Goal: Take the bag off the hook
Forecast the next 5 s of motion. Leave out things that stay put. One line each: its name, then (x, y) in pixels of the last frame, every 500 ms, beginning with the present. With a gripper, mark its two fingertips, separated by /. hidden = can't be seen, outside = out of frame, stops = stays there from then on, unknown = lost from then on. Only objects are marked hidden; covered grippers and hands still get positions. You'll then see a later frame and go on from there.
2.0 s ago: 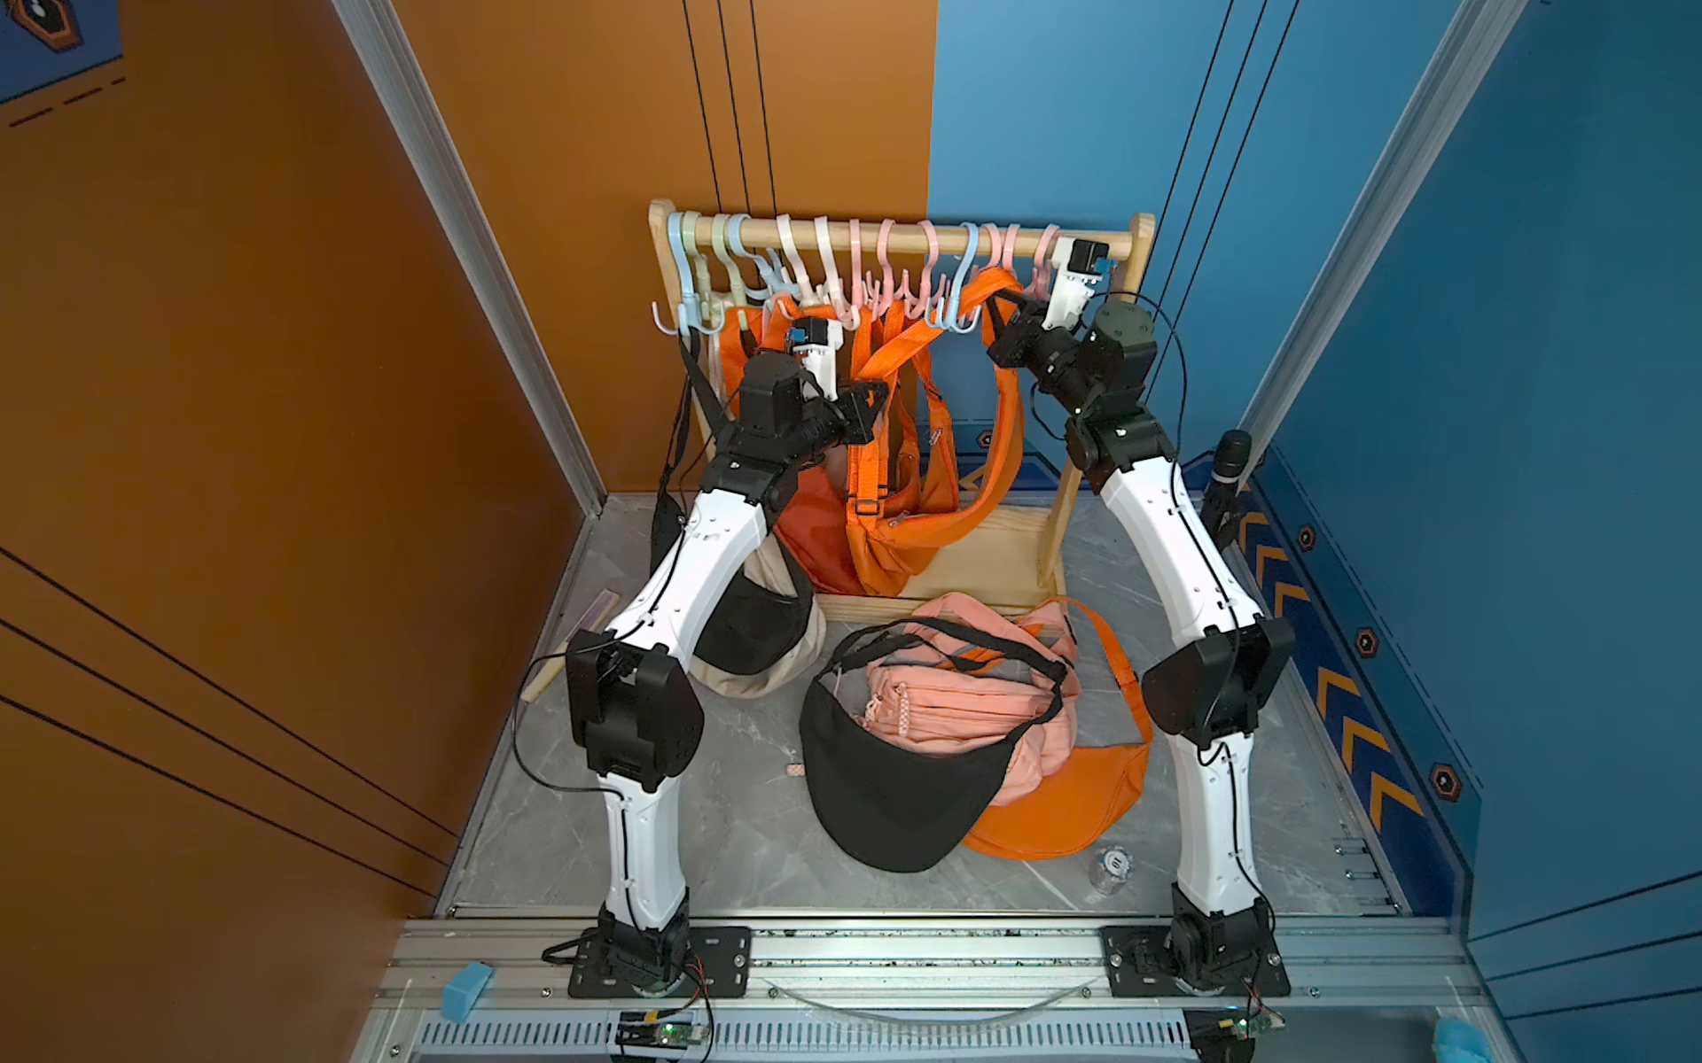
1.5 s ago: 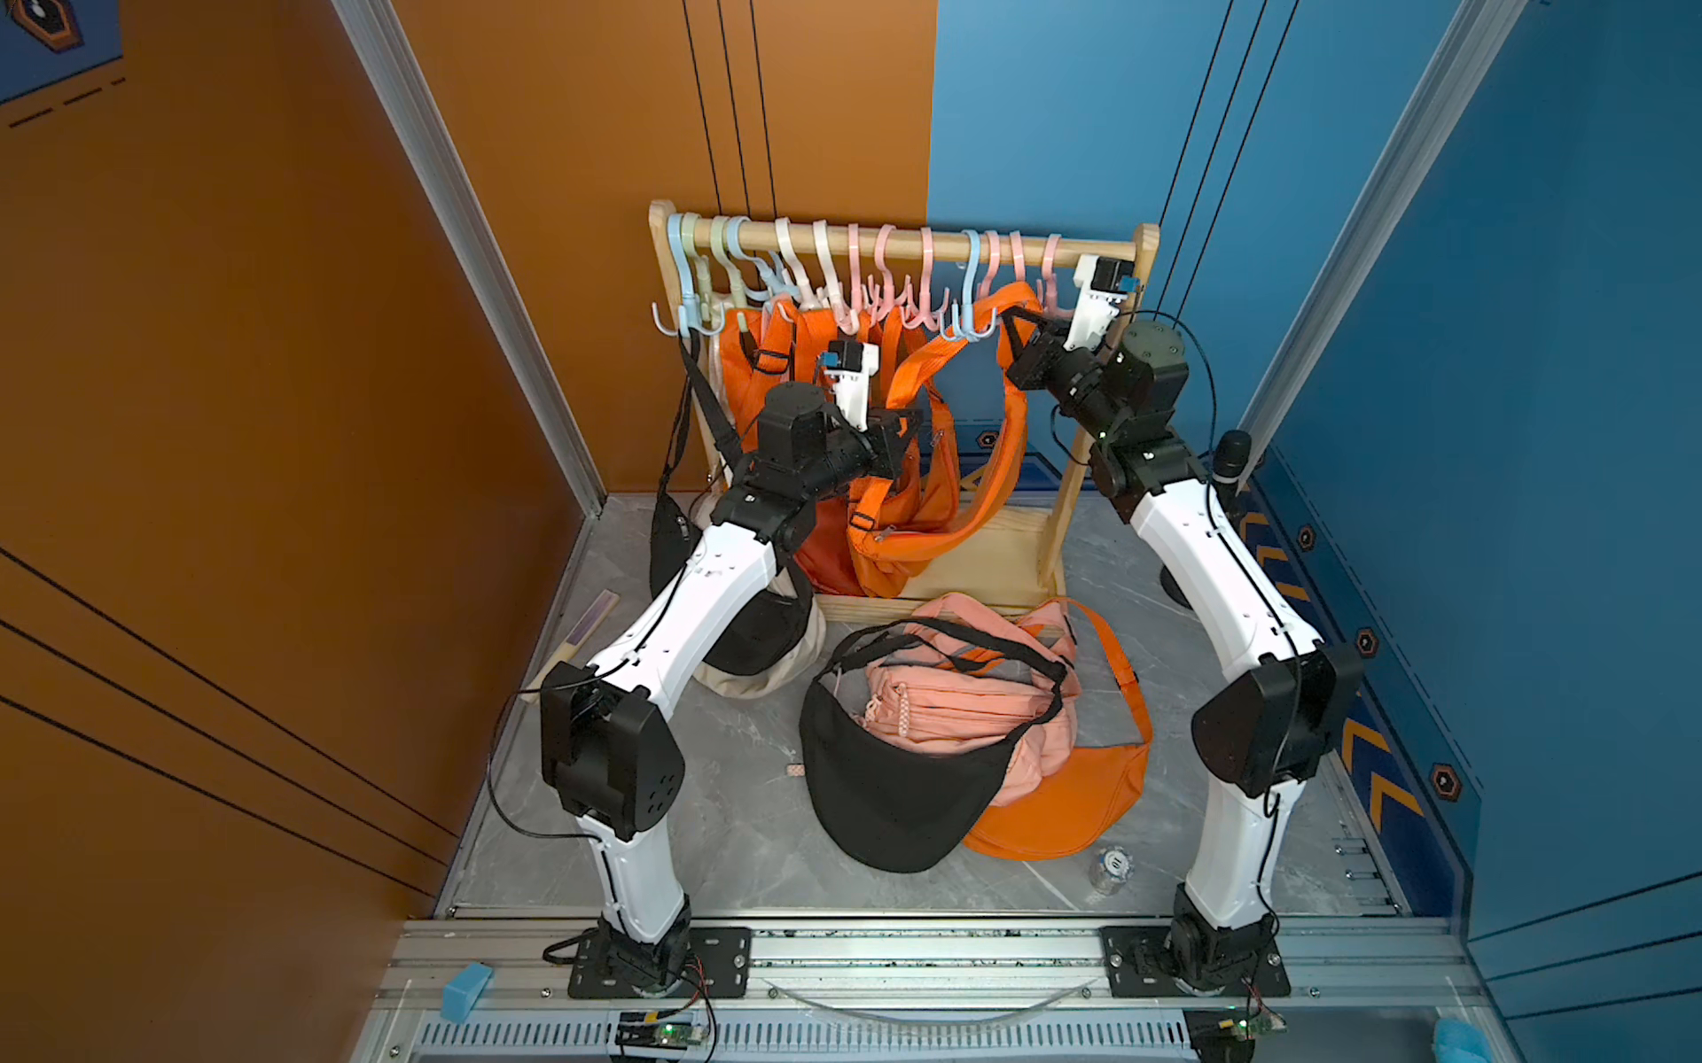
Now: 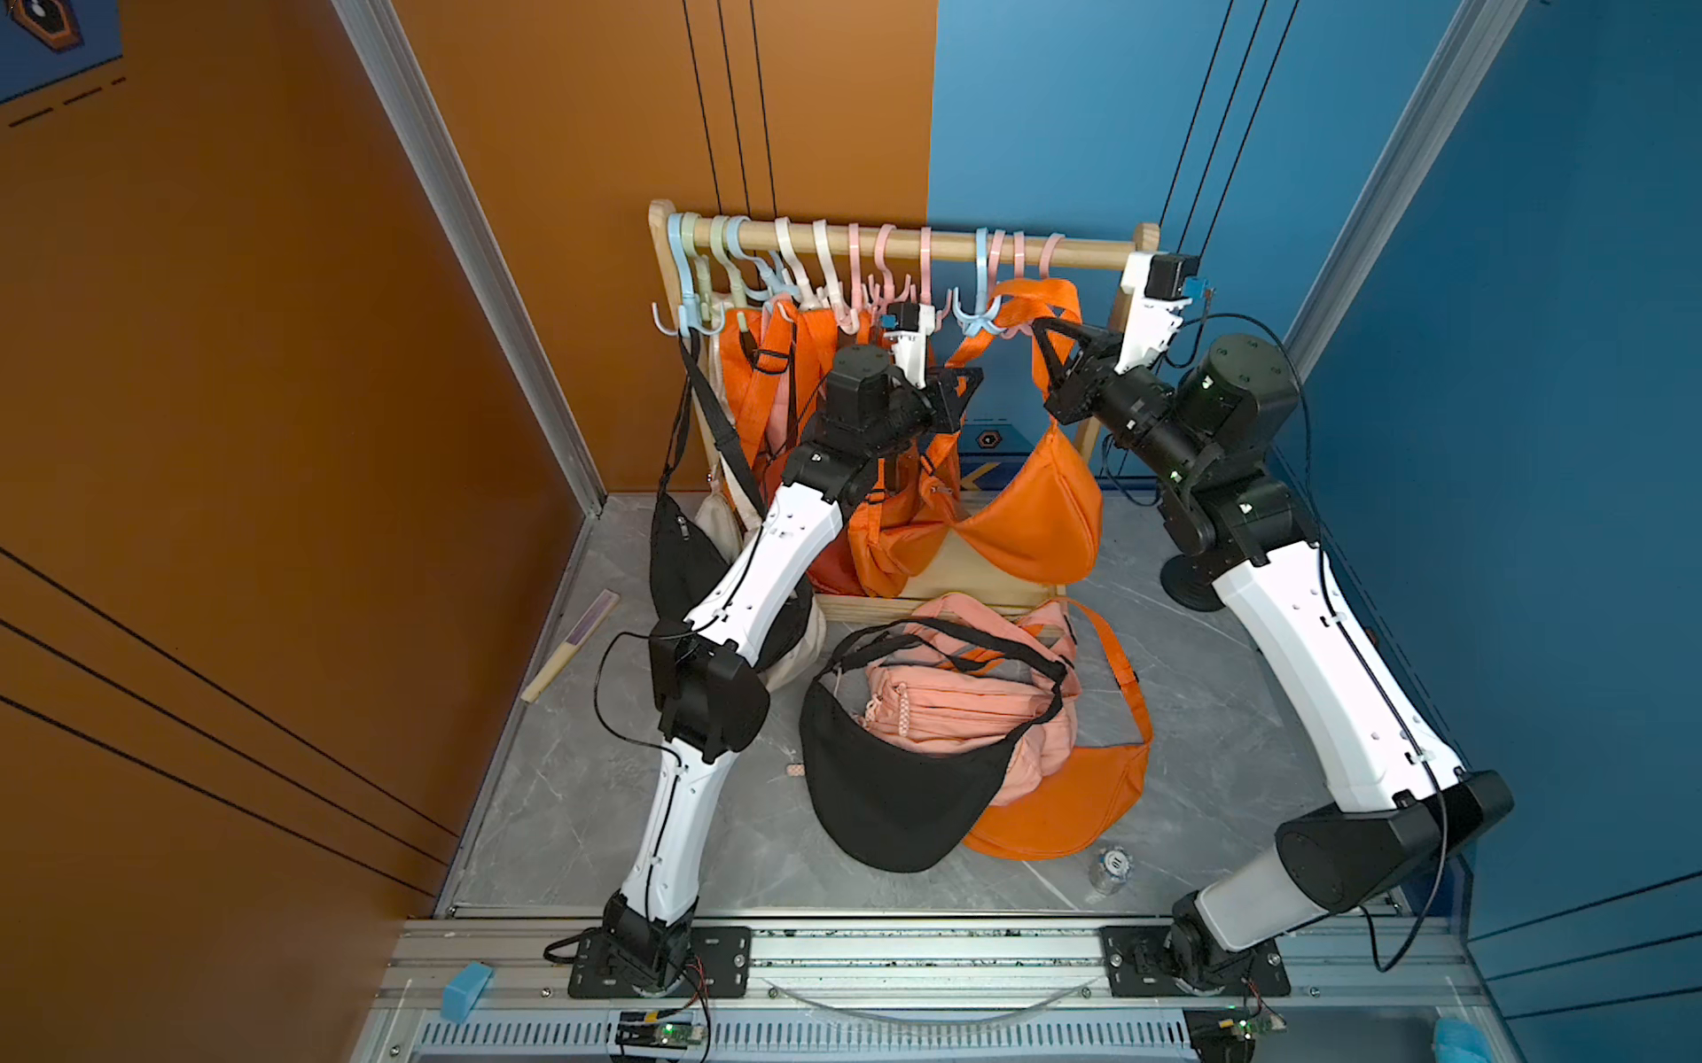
orange crescent bag: (1024, 497) (1016, 484) (1020, 493) (1024, 502) (1001, 527) (999, 513) (996, 508) (994, 509) (982, 506) (962, 503) (942, 501)
robot's left gripper: (981, 374)/(982, 374) (1003, 364)/(1004, 364) (1021, 402)/(1037, 402) (970, 396)/(1009, 404) (981, 396)/(1021, 412) (959, 382)/(1000, 399) (967, 387)/(1011, 402) (1002, 412)/(1048, 420) (1002, 403)/(1008, 404) (952, 381)/(953, 381) (905, 365)/(906, 365)
robot's right gripper: (1036, 321)/(1038, 321) (1056, 310)/(1058, 309) (1065, 264)/(1067, 264) (1057, 353)/(1059, 353) (1041, 413)/(1054, 412) (1013, 404)/(1055, 401) (1048, 357)/(1092, 363) (1090, 400)/(1136, 410) (1072, 410)/(1117, 419) (1020, 407)/(1065, 410) (931, 410)/(975, 397)

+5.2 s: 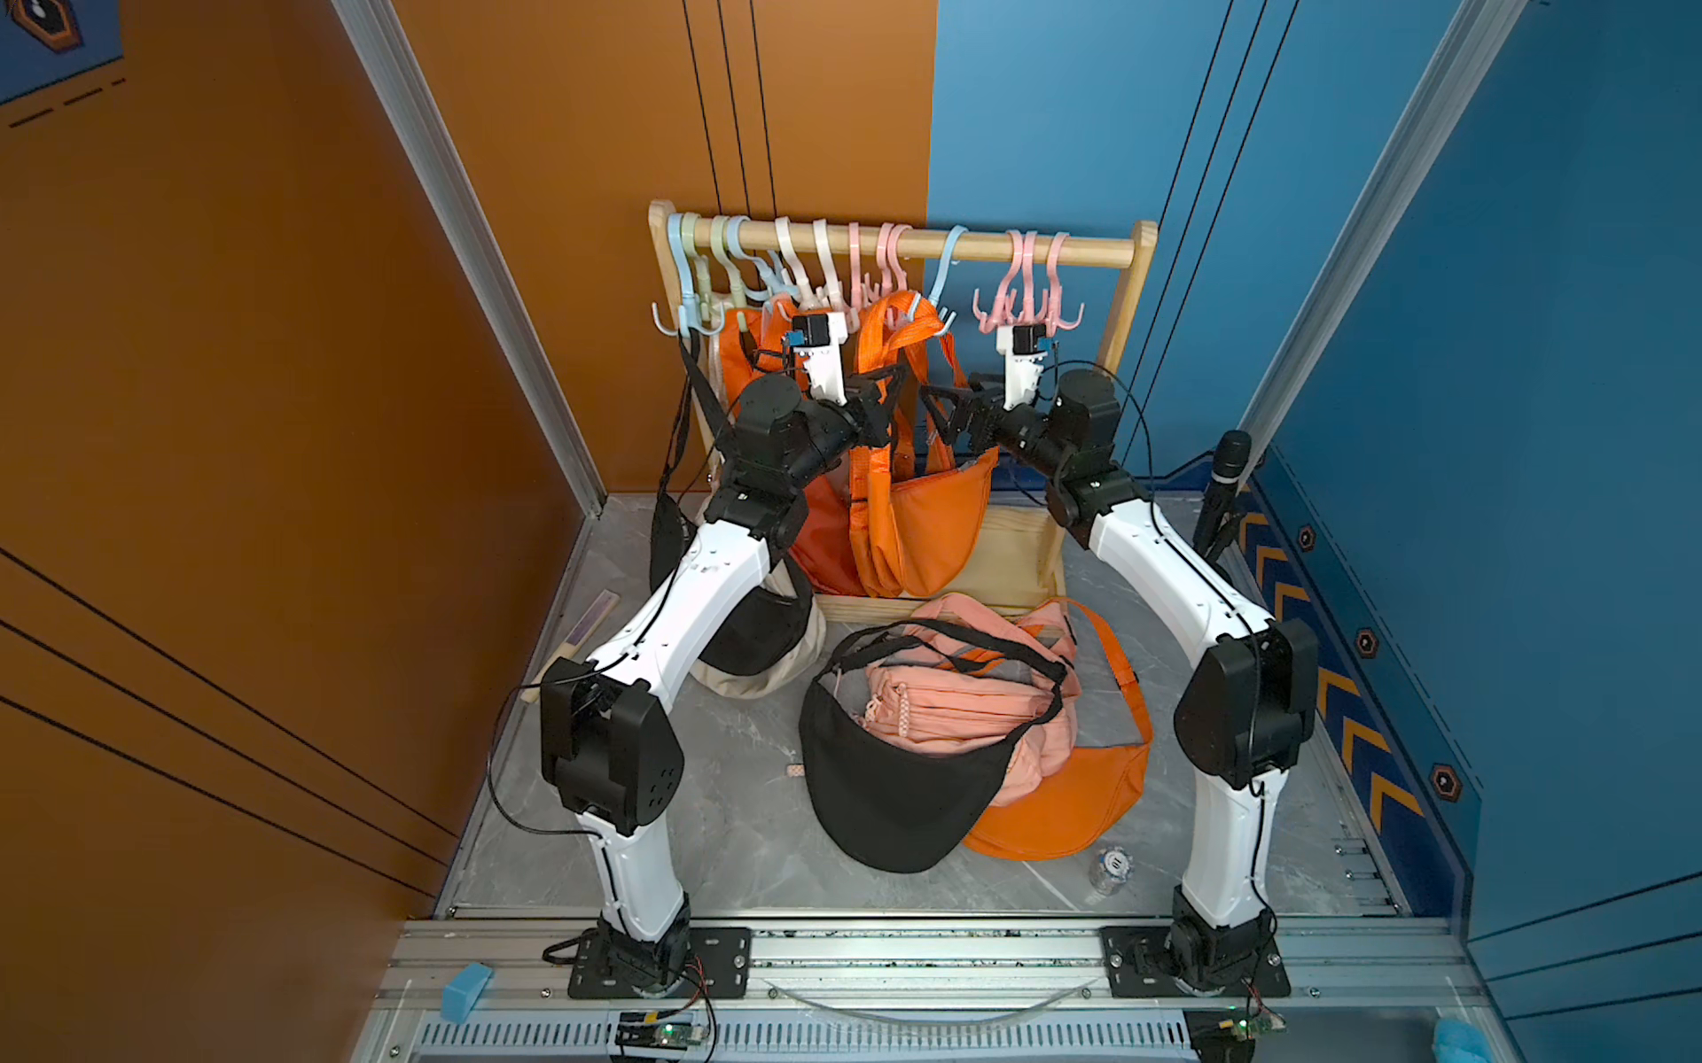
orange crescent bag: (933, 500) (940, 485) (947, 471) (951, 466) (948, 498) (939, 562) (905, 667) (865, 754) (873, 771) (888, 763) (897, 765)
robot's left gripper: (902, 367)/(903, 367) (896, 368)/(897, 368) (905, 344)/(906, 344) (918, 327)/(919, 327) (912, 359)/(913, 359) (871, 422)/(872, 422) (809, 532)/(810, 533) (771, 632)/(772, 632) (809, 620)/(810, 620) (853, 617)/(854, 617) (861, 627)/(870, 628)
robot's right gripper: (923, 389)/(970, 377) (937, 359)/(951, 356) (956, 342)/(957, 342) (974, 322)/(975, 321) (997, 327)/(999, 326) (992, 402)/(994, 401) (959, 543)/(961, 540) (946, 647)/(948, 644) (966, 625)/(968, 623) (993, 617)/(994, 617) (1007, 622)/(1009, 622)

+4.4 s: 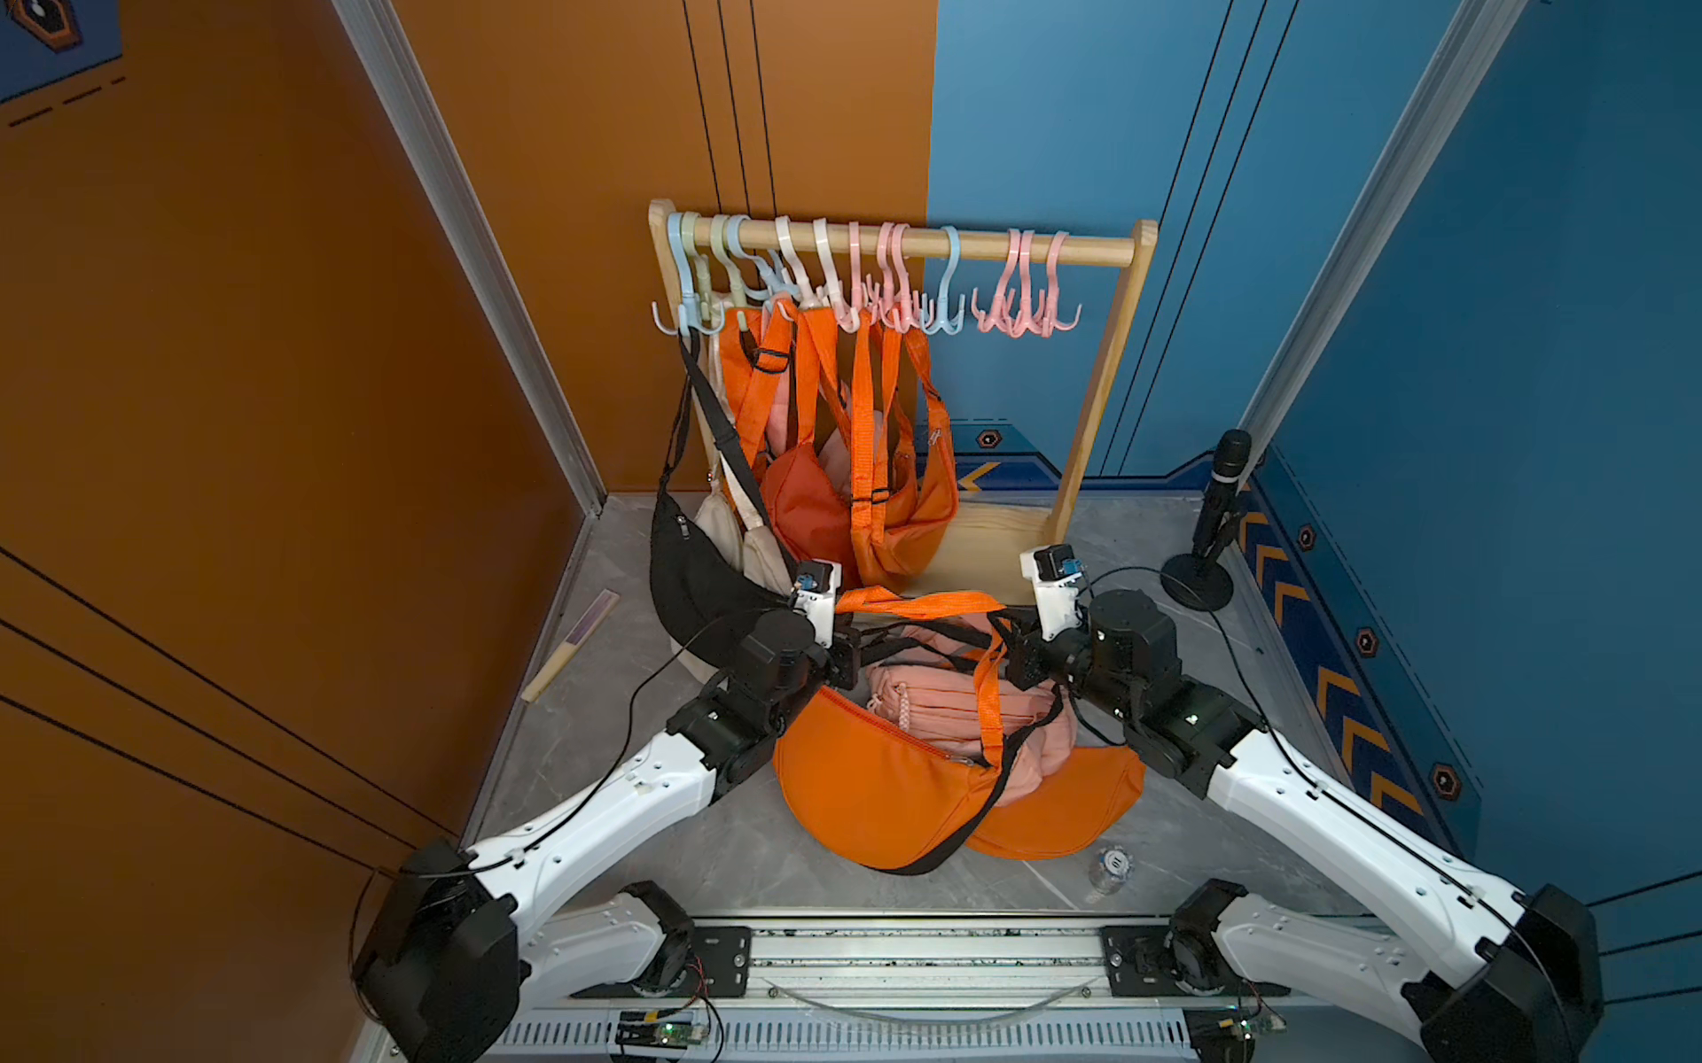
robot's left gripper: (847, 612)/(848, 612) (867, 626)/(869, 626) (841, 626)/(881, 630) (817, 637)/(878, 640) (796, 636)/(858, 641) (836, 581)/(886, 587) (873, 449)/(918, 455) (828, 468)/(879, 472) (758, 532)/(817, 536) (751, 556)/(809, 559) (777, 533)/(833, 533)
robot's right gripper: (990, 612)/(993, 612) (1000, 623)/(1002, 623) (1023, 623)/(1033, 624) (1018, 611)/(1057, 616) (1012, 607)/(1072, 615) (1003, 620)/(1063, 625) (997, 633)/(1057, 633) (964, 512)/(1010, 512) (889, 397)/(919, 399) (886, 416)/(893, 417) (916, 423)/(917, 423)

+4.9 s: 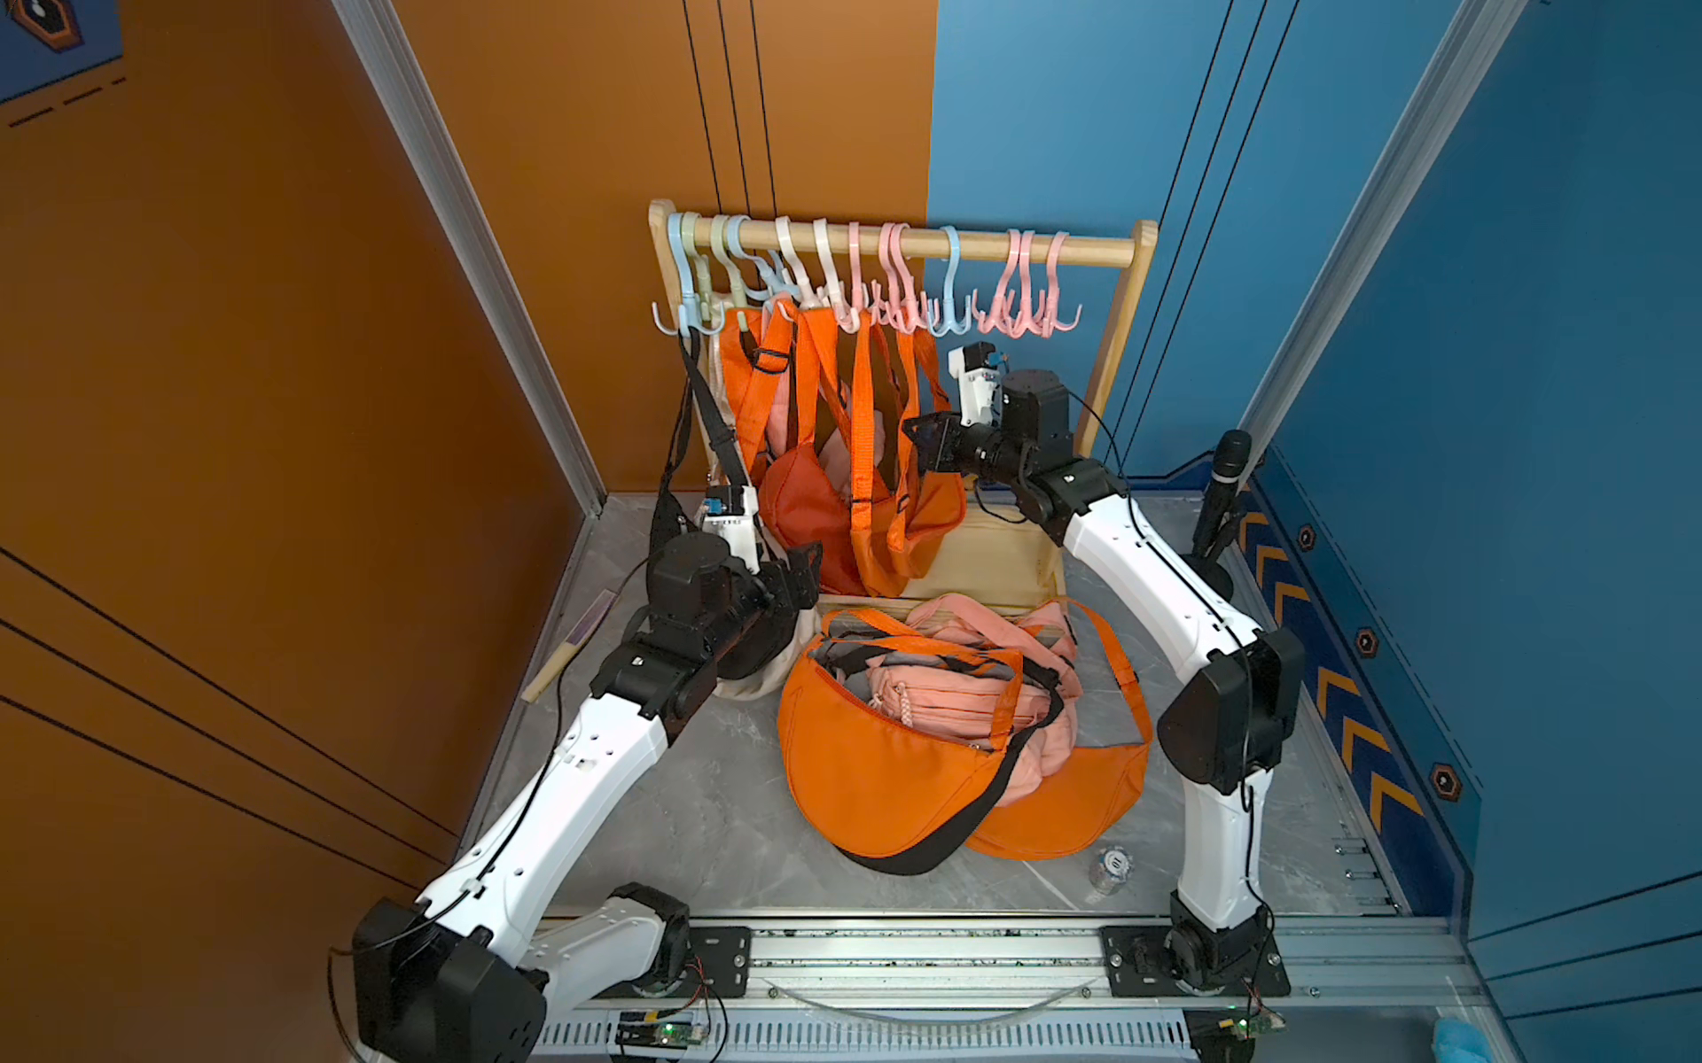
orange sling bag with buckle: (918, 500) (948, 496) (952, 504) (912, 516) (894, 524) (892, 526) (888, 528) (883, 531) (880, 531) (879, 524) (878, 517)
light blue hook: (949, 284) (976, 286) stops
robot's left gripper: (765, 548)/(821, 547) (830, 488)/(885, 489) (855, 477)/(908, 481) (834, 445)/(882, 445) (854, 425)/(895, 425) (892, 420)/(893, 420) (861, 404)/(863, 404) (848, 399)/(849, 399) stops
robot's right gripper: (906, 425)/(907, 426) (975, 419)/(976, 419) (957, 433)/(959, 433) (849, 449)/(851, 449) (858, 463)/(860, 463) (866, 470)/(868, 469) (904, 462)/(937, 457) (893, 408)/(936, 394) (889, 407)/(917, 400) (890, 384)/(919, 377) (893, 380)/(896, 379)

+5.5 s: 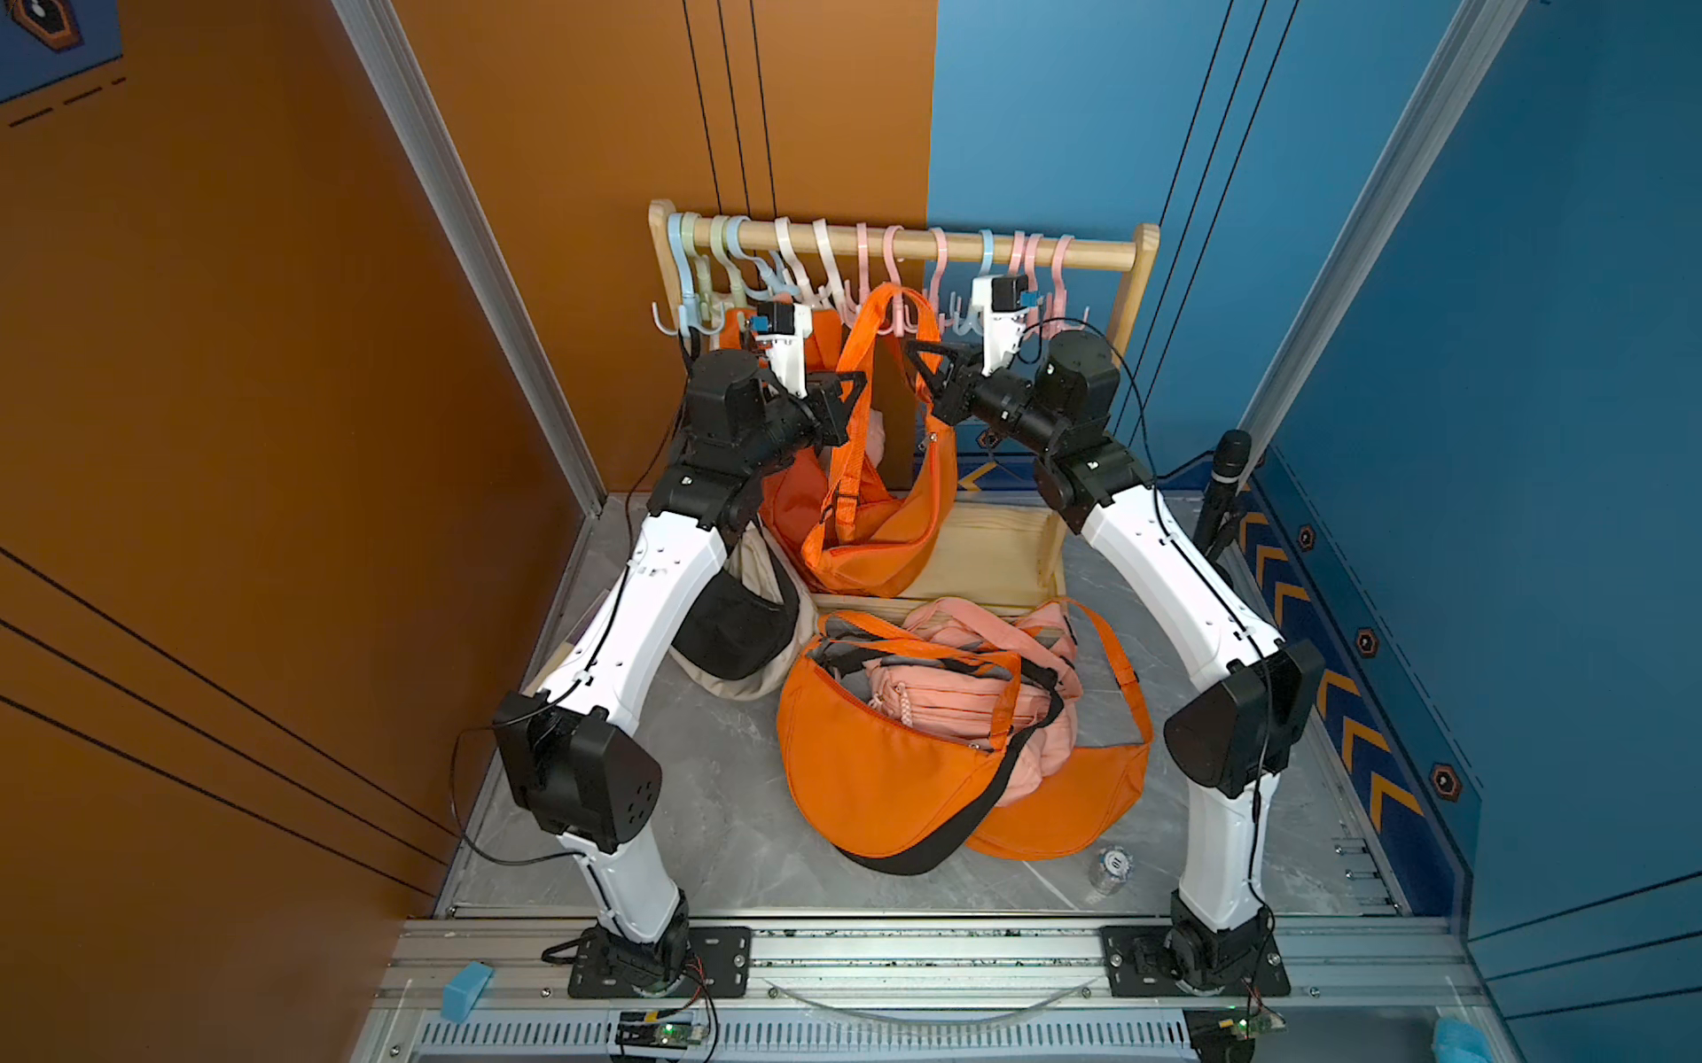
orange sling bag with buckle: (878, 510) (866, 542) (855, 573) (827, 618) (781, 753) (803, 763) (843, 746) (867, 740) stops
robot's left gripper: (864, 377)/(865, 377) (867, 355)/(868, 355) (837, 390)/(838, 390) (775, 492)/(777, 493) (687, 584)/(688, 584) (748, 598)/(749, 599) (857, 565)/(858, 565) (908, 593)/(909, 593) (897, 580)/(945, 593) (872, 569)/(935, 583) (829, 561)/(895, 570)
robot's right gripper: (908, 347)/(909, 346) (929, 343)/(931, 343) (944, 374)/(946, 373) (878, 510)/(879, 507) (847, 671)/(849, 667) (878, 679)/(880, 676) (951, 646)/(953, 645) (1007, 664)/(1010, 663) (1009, 659)/(1041, 657) (1001, 652)/(1064, 650) (1012, 641)/(1078, 640)

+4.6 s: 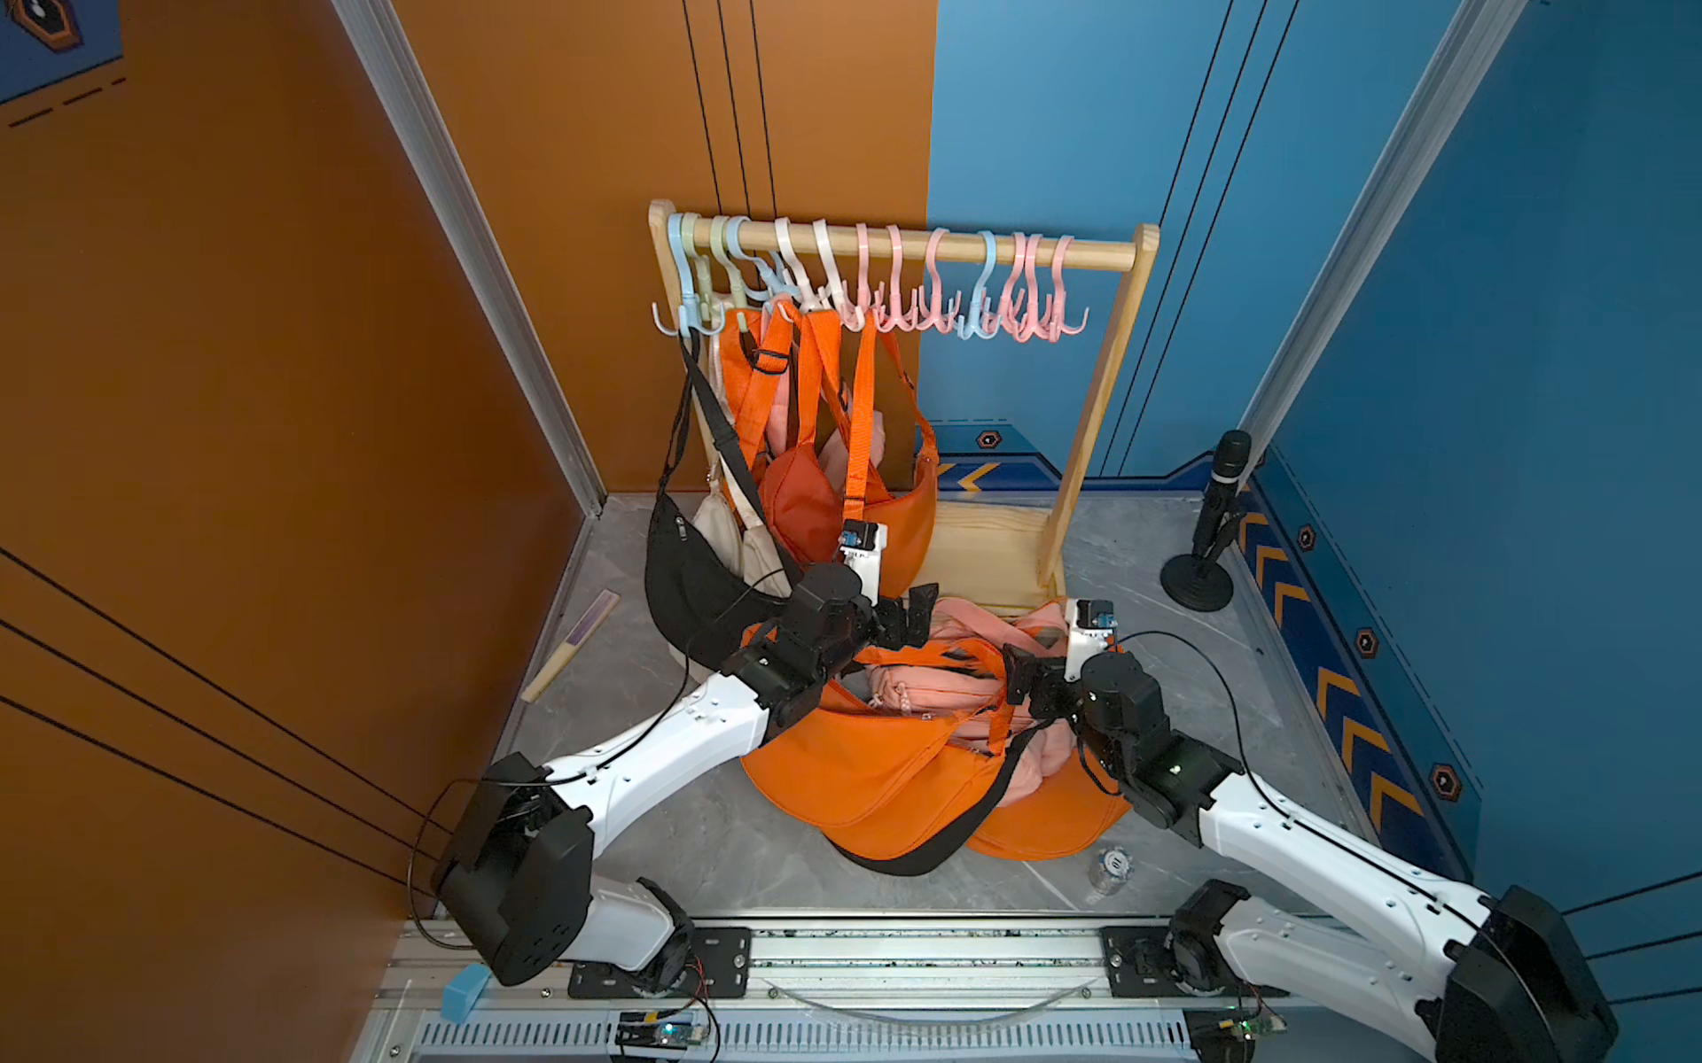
orange shoulder bag: (888, 516) (888, 516) (888, 516) (890, 516) (886, 517) (878, 518) (872, 521) (870, 524) (870, 524) (865, 513) (859, 497)
robot's left gripper: (872, 574)/(934, 589) (821, 536)/(885, 542) (843, 467)/(889, 470) (870, 450)/(875, 450) (858, 446)/(859, 446) (826, 429)/(827, 429) (809, 423)/(809, 423) (804, 433)/(805, 433) (800, 436)/(801, 436) (808, 415)/(809, 415) (819, 385)/(820, 385)
robot's right gripper: (1005, 649)/(1068, 647) (1011, 641)/(1076, 639) (1006, 645)/(1070, 640) (989, 650)/(1052, 643) (962, 598)/(1023, 591) (915, 473)/(969, 458) (884, 402)/(927, 384) (874, 357)/(906, 344) (887, 350)/(889, 349) (873, 355)/(874, 355) (879, 340)/(881, 339)

